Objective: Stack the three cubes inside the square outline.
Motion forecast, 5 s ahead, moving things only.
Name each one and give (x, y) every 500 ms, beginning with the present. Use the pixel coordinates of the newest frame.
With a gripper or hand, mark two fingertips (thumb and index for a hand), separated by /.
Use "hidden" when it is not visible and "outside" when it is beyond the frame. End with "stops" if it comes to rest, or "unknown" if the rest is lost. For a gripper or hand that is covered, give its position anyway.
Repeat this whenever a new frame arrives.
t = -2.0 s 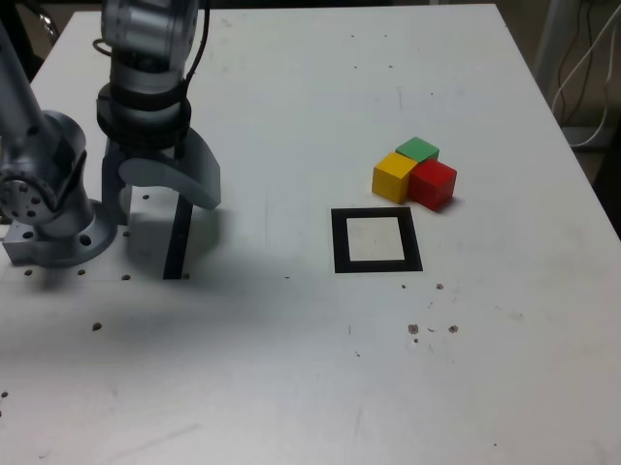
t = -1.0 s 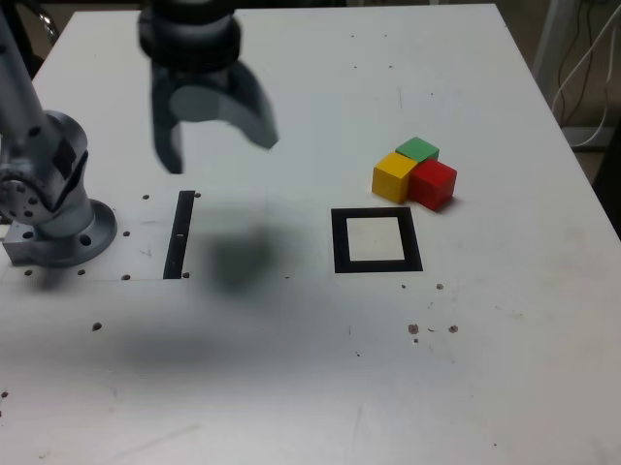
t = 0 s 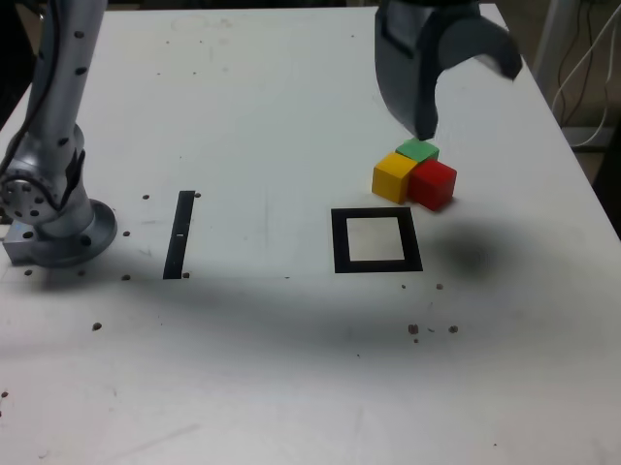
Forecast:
red cube: (432, 184) (432, 184) (432, 184) hidden hidden hidden hidden (433, 183) (361, 216) (362, 211) (375, 211)
yellow cube: (395, 177) (395, 177) (395, 177) (393, 177) (389, 175) (384, 176) (382, 176) (381, 175) (381, 175) (381, 175) hidden
gripper: (494, 104)/(418, 127) (498, 139)/(441, 165) (483, 157)/(438, 186) (467, 173)/(427, 202) (453, 178)/(426, 200) (444, 186)/(428, 200) (442, 182)/(431, 190) (436, 198)/(419, 203) (368, 232)/(348, 229) (365, 225)/(345, 225) (386, 225)/(366, 225)

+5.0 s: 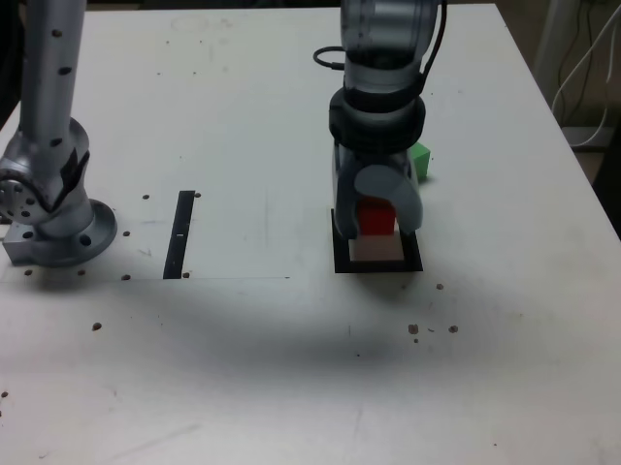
red cube: (376, 211) (376, 217) (377, 224) stops
yellow cube: hidden hidden hidden (381, 175) (381, 175) (381, 175) (381, 175) (372, 173) (360, 170) (352, 167) (350, 161)
gripper: (384, 225)/(364, 225) (386, 234)/(366, 234) (417, 242)/(360, 242) (440, 215)/(354, 213) (383, 180)/(303, 144) (364, 174)/(303, 125) (375, 183)/(318, 138) (382, 193)/(331, 149) (373, 209)/(326, 167) (353, 197)/(328, 176) (334, 175)/(327, 171)

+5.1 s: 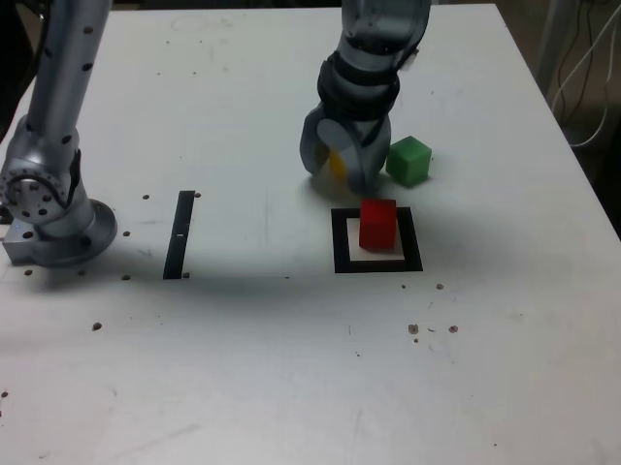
yellow cube: (349, 160) (347, 122) (360, 163) (373, 189) (376, 193) (383, 200) (375, 199) stops
gripper: (336, 173)/(330, 169) (336, 142)/(328, 138) (350, 186)/(341, 184) (368, 214)/(356, 211) (388, 224)/(353, 214) (434, 239)/(351, 215) (420, 232)/(336, 209) (432, 136)/(346, 105) (436, 138)/(368, 91) (417, 153)/(355, 108) (440, 183)/(381, 139)

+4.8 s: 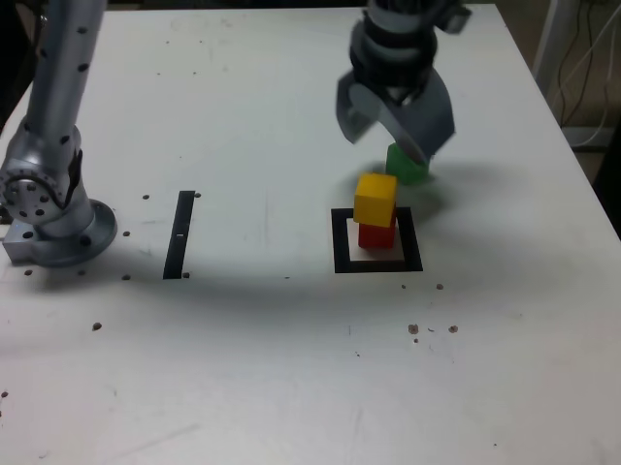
gripper: (429, 176)/(368, 132) (438, 180)/(385, 140) (422, 173)/(387, 150) (406, 163)/(394, 157) (402, 141)/(396, 139) (466, 113)/(389, 91) (443, 167)/(377, 124) (448, 180)/(390, 134) (434, 190)/(383, 148) (411, 184)/(390, 169) (392, 176)/(384, 171)

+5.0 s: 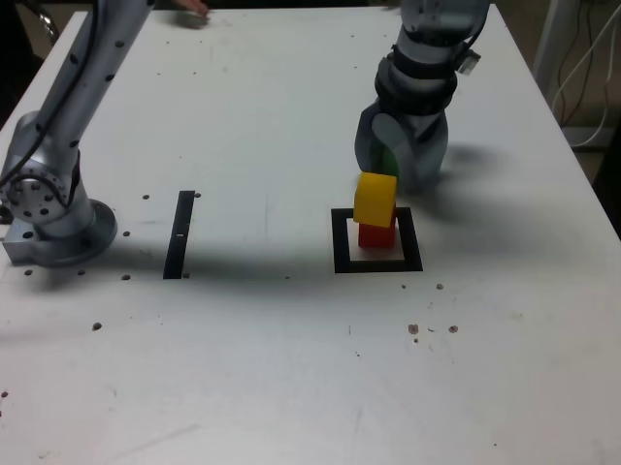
green cube: (400, 159) (399, 153) (402, 88) (371, 109) (367, 133) (367, 150) (373, 169) (376, 173) stops
human hand: (204, 5)/(206, 14) (185, 3)/(177, 26) outside outside outside outside outside outside outside outside outside
gripper: (392, 176)/(384, 171) (389, 163)/(386, 161) (401, 83)/(399, 82) (351, 135)/(347, 135) (354, 155)/(351, 154) (348, 171)/(345, 170) (368, 191)/(359, 189) (437, 210)/(352, 188) (431, 169)/(337, 149) (312, 111)/(214, 95) (228, 170)/(136, 156)

